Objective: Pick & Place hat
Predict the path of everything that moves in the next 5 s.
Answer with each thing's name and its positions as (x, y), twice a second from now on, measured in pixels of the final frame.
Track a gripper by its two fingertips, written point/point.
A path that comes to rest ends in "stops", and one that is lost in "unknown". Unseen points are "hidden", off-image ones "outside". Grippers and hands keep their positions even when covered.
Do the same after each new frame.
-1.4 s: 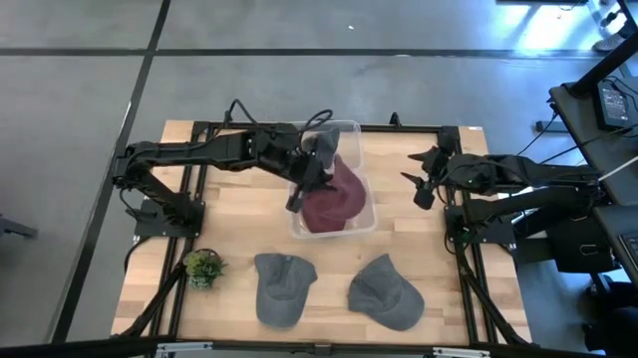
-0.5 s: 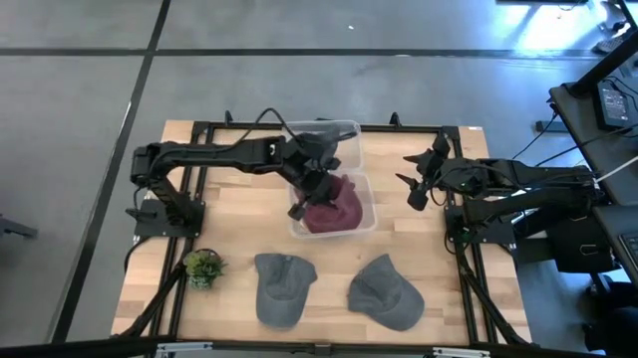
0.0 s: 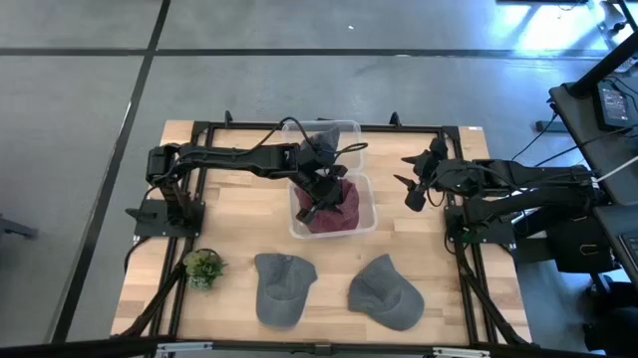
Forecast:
gray cap: (386, 293) (386, 293) (386, 293) (386, 293) (386, 293) (386, 293) (386, 293) (386, 293) (387, 289) (390, 278) (386, 251)
robot's left gripper: (343, 212)/(341, 213) (344, 195)/(343, 200) (346, 183)/(343, 195) (337, 164)/(336, 177) (313, 186)/(312, 199) (302, 190)/(300, 203) (301, 190)/(300, 203) (301, 191)/(300, 203) (301, 191)/(300, 203) (302, 190)/(301, 203) (327, 191)/(325, 204)
robot's right gripper: (394, 175)/(402, 160) (393, 176)/(400, 161) (394, 176)/(400, 161) (394, 178)/(401, 163) (386, 195)/(390, 180) (384, 219)/(385, 205) (385, 250)/(384, 234) (383, 272)/(383, 257) (383, 271)/(383, 263) (383, 267)/(383, 266) (387, 234)/(387, 234)

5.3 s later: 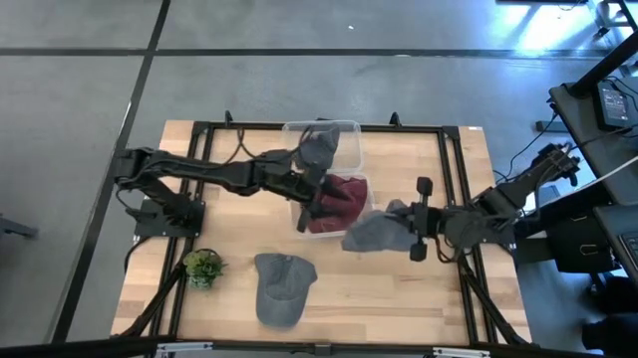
gray cap: (382, 229) (379, 223) (376, 217) (374, 211) (358, 159) (346, 146) (336, 143) (329, 145) (324, 147) stops
robot's left gripper: (350, 200)/(347, 213) (360, 206)/(357, 219) (362, 205)/(360, 214) (360, 193)/(360, 194) (355, 132)/(355, 133) (345, 119)/(345, 120) (331, 123)/(331, 124) (326, 129)/(326, 130) (333, 146)/(333, 147) (322, 127)/(323, 129) (318, 121)/(321, 128)
robot's right gripper: (385, 215)/(385, 214) (383, 206)/(383, 205) (382, 201)/(383, 200) (382, 202)/(383, 200) (392, 194)/(398, 178) (401, 194)/(409, 178) stops

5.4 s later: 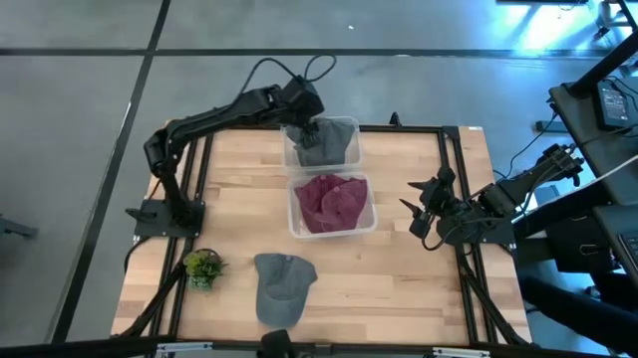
gray cap: (284, 289) (284, 289) (284, 289) (284, 289) (284, 288) (282, 288) (284, 286) (299, 273) (316, 239) (330, 180) (340, 133)
robot's left gripper: (312, 113)/(318, 126) (310, 147)/(313, 162) (284, 223)/(284, 237) (281, 246)/(280, 260) (278, 251)/(279, 265) (277, 254)/(277, 258) (279, 263)/(279, 263) (293, 259)/(293, 260) (314, 202)/(314, 202) (327, 138)/(327, 138) (338, 114)/(338, 114)
robot's right gripper: (400, 199)/(408, 184) (398, 203)/(405, 189) (393, 207)/(401, 193) (392, 208)/(400, 194) (392, 208)/(399, 194) (392, 208)/(399, 194) (391, 210)/(399, 196) (388, 212)/(395, 198) (383, 215)/(389, 200) (384, 214)/(390, 198) (385, 210)/(392, 195)

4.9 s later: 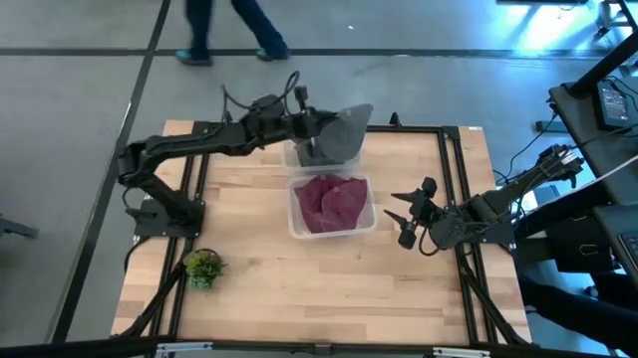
gray cap: (341, 132) (338, 134) (335, 137) (333, 139) stops
robot's left gripper: (337, 115)/(337, 115) (329, 118)/(329, 118) (326, 126)/(326, 126) (330, 134)/(330, 134) (330, 143)/(330, 143) (316, 134)/(317, 135) (322, 139)/(323, 140) (312, 142)/(313, 144) (312, 137)/(313, 139) (320, 135)/(321, 136) (320, 141)/(321, 142)
robot's right gripper: (385, 210)/(391, 195) (389, 206)/(396, 192) (389, 206)/(397, 191) (393, 205)/(400, 190) (393, 205)/(400, 191) (393, 205)/(400, 191) (393, 208)/(400, 194) (393, 208)/(400, 193) (394, 203)/(402, 189) (394, 197)/(404, 185) (395, 188)/(405, 177)

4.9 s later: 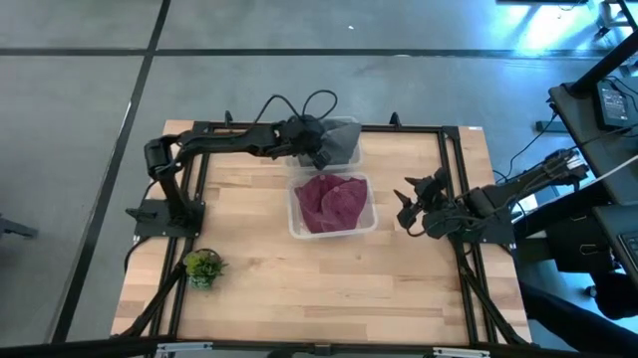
robot's left gripper: (320, 140)/(322, 142) (316, 130)/(317, 131) (320, 136)/(321, 137) (317, 128)/(318, 129) (309, 118)/(315, 124) (286, 125)/(290, 133) (265, 152)/(268, 159) (261, 165)/(263, 173) (254, 164)/(257, 171) (249, 165)/(252, 172) (247, 166)/(249, 172)
robot's right gripper: (394, 190)/(405, 179) (393, 184)/(404, 174) (390, 186)/(400, 176) (389, 187)/(400, 177) (389, 187)/(399, 177) (383, 192)/(386, 180) (393, 200)/(394, 188) (397, 196)/(399, 183) stops

